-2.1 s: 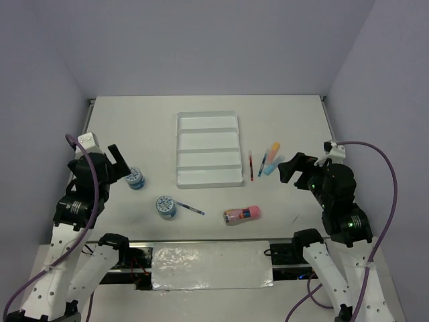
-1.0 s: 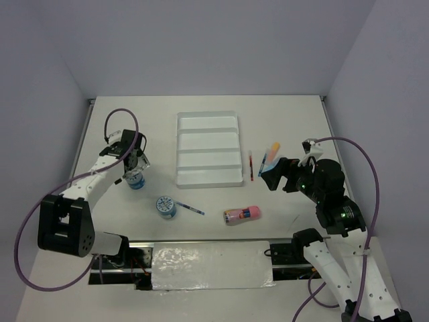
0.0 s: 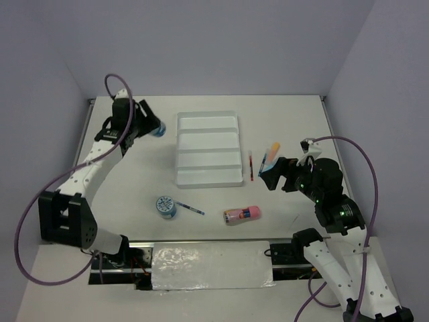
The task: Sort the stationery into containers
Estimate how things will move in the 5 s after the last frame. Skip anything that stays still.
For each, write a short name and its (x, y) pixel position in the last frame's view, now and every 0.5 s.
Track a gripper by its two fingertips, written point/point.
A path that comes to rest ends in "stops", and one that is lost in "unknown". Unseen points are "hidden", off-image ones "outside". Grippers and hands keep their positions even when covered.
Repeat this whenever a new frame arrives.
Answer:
blue jar with patterned lid: (156, 127) (191, 109) (190, 117) stops
blue jar with patterned lid: (166, 207) (166, 207) (166, 207) (166, 207) (166, 207) (166, 208) (170, 178) (184, 123) (223, 113) (221, 118) (222, 119)
robot's left gripper: (144, 128)/(159, 120) (181, 105)/(195, 103) (179, 108)/(196, 106) (165, 115)/(188, 110) (80, 155)/(106, 141) (79, 168)/(105, 153) (79, 168)/(105, 153) (80, 168)/(106, 153) (85, 166)/(110, 152) (87, 165)/(113, 152) (84, 167)/(109, 154)
robot's right gripper: (261, 172)/(281, 171) (258, 174)/(279, 172) (257, 176)/(277, 173) (244, 178)/(263, 173) (158, 198)/(178, 182) (155, 207)/(173, 191) (154, 213)/(168, 201) (181, 109)/(197, 107) (218, 108)/(232, 110) (213, 112)/(232, 112) (171, 188)/(178, 173)

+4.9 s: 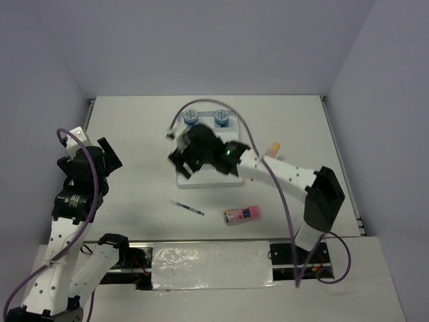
dark blue pen: (188, 207) (188, 207) (184, 212) (193, 186) (214, 134) stops
red pen: (251, 166) (251, 166) (251, 166) (251, 166) (251, 166) (251, 166) (251, 166) (250, 166) (249, 166) (249, 165) (242, 141)
robot's right gripper: (179, 169)/(190, 155) (185, 211)/(189, 201) (188, 209)/(188, 209) (184, 157)/(184, 157) (217, 130)/(217, 130) (215, 138)/(216, 140) (217, 129)/(225, 143) (243, 149)/(253, 151) (245, 163)/(254, 163) (251, 163)/(251, 163) (245, 127)/(245, 127)

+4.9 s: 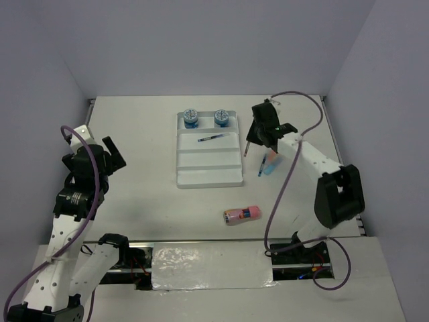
red pen: (249, 142) (221, 135) (211, 138) (211, 145) stops
light blue pen: (263, 162) (263, 162) (263, 162) (263, 162) (263, 162) (263, 162) (253, 149) (237, 138) (220, 138) (212, 141) (211, 144)
robot's right gripper: (251, 137)/(251, 137) (212, 133)/(212, 134) (212, 128)/(215, 134) (235, 123)/(241, 129) (262, 156)/(269, 159) (259, 164)/(266, 166) (257, 160)/(259, 160) (226, 130)/(227, 131) (211, 135)/(212, 137) (212, 129)/(217, 138) (274, 124)/(285, 133)

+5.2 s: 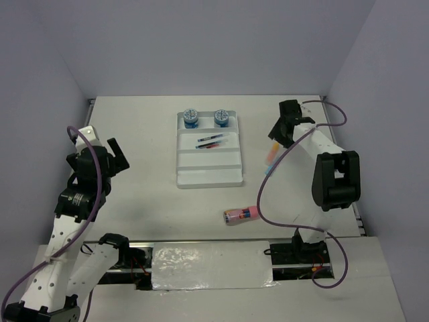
orange highlighter: (272, 154) (272, 154) (267, 149) (232, 139) (212, 153) (210, 164) stops
blue highlighter: (274, 166) (274, 166) (274, 166) (274, 166) (274, 166) (274, 166) (274, 166) (274, 166) (273, 164) (237, 156) (204, 150)
robot's right gripper: (274, 139)/(285, 146) (268, 150)/(278, 156) (263, 148)/(267, 151) (224, 139)/(227, 143) (212, 147)/(215, 153) (215, 144)/(221, 154) (272, 147)/(282, 162) (272, 164)/(279, 172) (272, 164)/(275, 168) (229, 140)/(235, 141) (206, 153)/(208, 148)

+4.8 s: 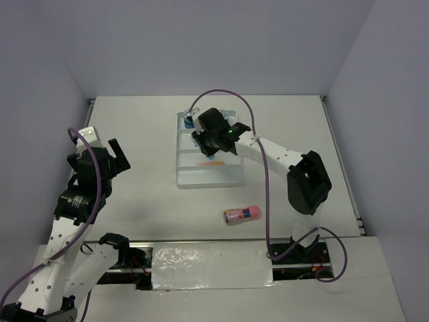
blue highlighter: (202, 148) (208, 153) (209, 155) (208, 156) (208, 156) (208, 156) hidden hidden hidden (208, 156) (208, 156)
pink-capped tube of markers: (242, 215) (242, 215) (242, 215) (242, 215) (242, 215) (240, 209) (229, 179) (216, 171) (212, 174) stops
robot's left gripper: (94, 164)/(121, 154) (94, 164)/(120, 154) (94, 164)/(121, 154) (131, 160)/(156, 160) (224, 198)/(235, 218) (234, 206)/(239, 218) (225, 183)/(229, 197) (208, 168)/(213, 180) (204, 164)/(212, 180) (179, 127)/(200, 141) (80, 161)/(108, 149)
robot's right gripper: (204, 150)/(208, 147) (209, 155)/(211, 150) (210, 159)/(213, 145) (233, 150)/(255, 137) (275, 154)/(302, 152) (277, 166)/(302, 159) (276, 167)/(302, 159) (275, 168)/(300, 158) (274, 170)/(299, 159) (277, 166)/(303, 159) (288, 163)/(315, 163)

